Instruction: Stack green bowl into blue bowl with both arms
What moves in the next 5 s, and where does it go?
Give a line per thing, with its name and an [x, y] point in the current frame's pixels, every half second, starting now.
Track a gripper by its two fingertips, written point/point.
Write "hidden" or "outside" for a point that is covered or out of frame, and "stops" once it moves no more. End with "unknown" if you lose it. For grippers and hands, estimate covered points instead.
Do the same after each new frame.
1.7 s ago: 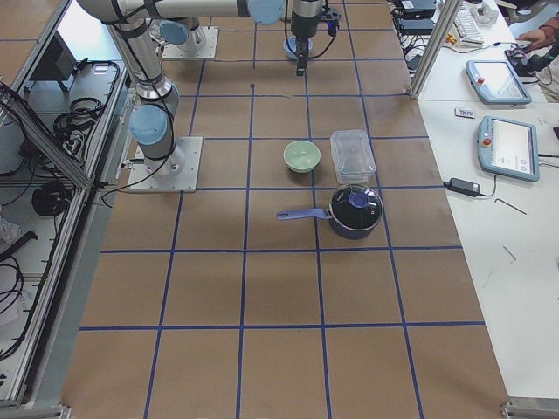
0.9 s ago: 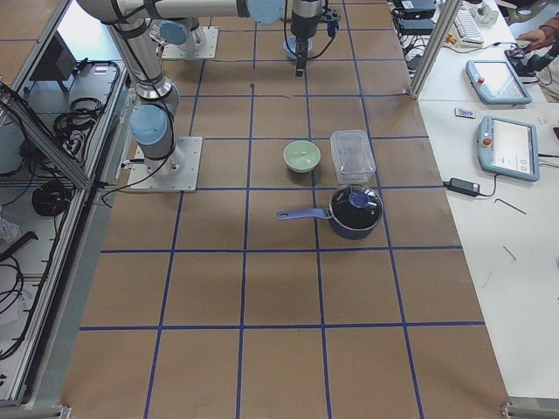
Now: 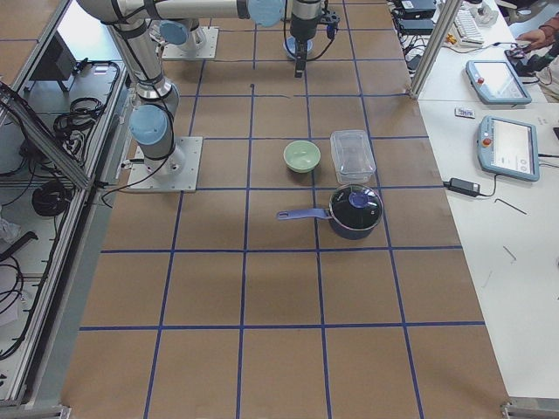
left gripper: outside outside outside outside outside outside outside [303, 41]/[305, 37] [300, 46]/[302, 42] [298, 51]/[300, 46] [297, 57]/[299, 53]
right gripper: [298, 78]/[300, 74] [298, 78]/[300, 75] [298, 79]/[300, 75] [298, 80]/[300, 77] [299, 91]/[301, 87] [300, 102]/[303, 98] [303, 120]/[306, 116] [307, 141]/[309, 137] [308, 146]/[310, 142] [308, 152]/[311, 147] [309, 154]/[311, 150]

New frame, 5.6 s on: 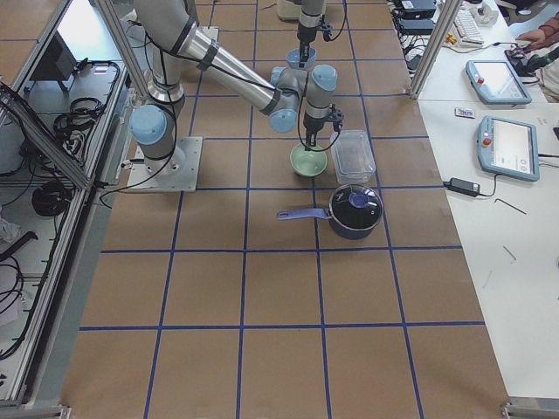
green bowl: [308, 160] [311, 157] [313, 155] [317, 145] [322, 136] [319, 115] [313, 89] [310, 82] [308, 81] stops
blue bowl: [300, 58] hidden hidden hidden [305, 90] stops
left gripper: [301, 66]/[302, 65] [302, 77]/[303, 76] [303, 88]/[304, 86] outside outside outside outside outside outside outside outside
right gripper: [311, 148]/[312, 146] [312, 147]/[313, 144] [313, 145]/[314, 142] [317, 136]/[317, 134] [320, 128]/[321, 126] [318, 108]/[318, 105] [312, 82]/[313, 80] [309, 75]/[309, 72] [307, 74]/[307, 72] [309, 74]/[309, 71] [316, 72]/[315, 69]

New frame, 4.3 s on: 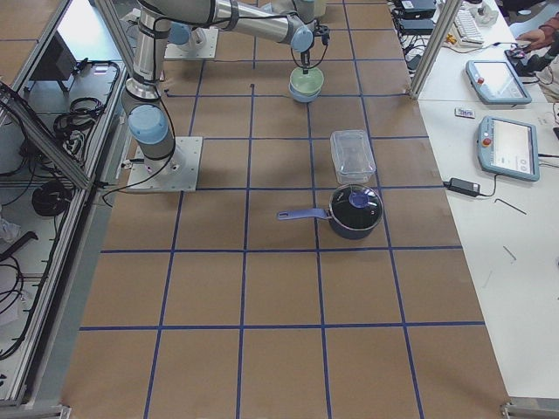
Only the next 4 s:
right gripper: [306, 74]/[306, 72] [313, 73]/[312, 70] [320, 72]/[319, 68] [330, 90]/[331, 86] [320, 91]/[322, 87] [308, 89]/[310, 85] [302, 87]/[304, 83] stops

